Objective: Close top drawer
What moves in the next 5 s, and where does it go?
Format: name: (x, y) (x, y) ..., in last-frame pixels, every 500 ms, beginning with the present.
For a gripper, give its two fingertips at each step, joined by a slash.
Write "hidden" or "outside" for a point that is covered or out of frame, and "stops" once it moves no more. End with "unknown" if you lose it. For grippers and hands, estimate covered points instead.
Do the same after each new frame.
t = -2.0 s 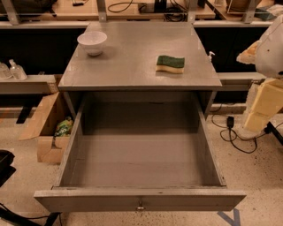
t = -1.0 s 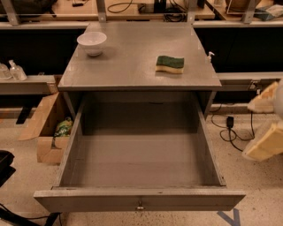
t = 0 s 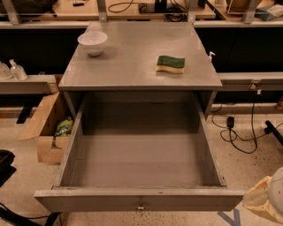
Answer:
gray top drawer: (140, 152) (140, 152) (140, 152) (140, 152) (140, 152) (140, 149) (140, 144) (141, 139) (140, 135) (140, 132) (140, 128)
robot gripper with yellow fingers: (243, 199)/(243, 204) (234, 210)/(234, 215) (225, 221)/(225, 224) (210, 224)/(210, 224) (198, 221)/(198, 224) (192, 211)/(193, 215) (188, 203)/(189, 207) (186, 192)/(187, 197) (183, 187)/(184, 192) (179, 181)/(180, 186) (175, 175)/(176, 178)

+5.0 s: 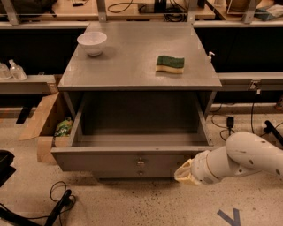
gray top drawer: (140, 128) (140, 125) (140, 122) (140, 120) (140, 118) (140, 118) (140, 118) (141, 115) (140, 112) (140, 109) (140, 106)
robot gripper with yellow fingers: (175, 175)/(176, 178) (170, 168)/(171, 172) (171, 161)/(170, 175) (173, 154)/(171, 184) (176, 146)/(171, 193) (170, 155)/(167, 181) (166, 162)/(167, 166) (170, 150)/(171, 154) (171, 145)/(172, 148) (174, 135)/(176, 139) (177, 125)/(179, 129)

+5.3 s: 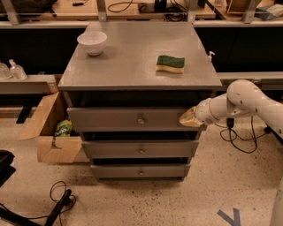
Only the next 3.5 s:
robot gripper with yellow fingers: (180, 119)/(181, 122) (179, 119)/(181, 122) (179, 119)/(180, 122) (175, 126)/(176, 130) (179, 132)/(181, 136) (192, 132)/(194, 136) (215, 117)/(218, 121) (213, 118)/(216, 122)

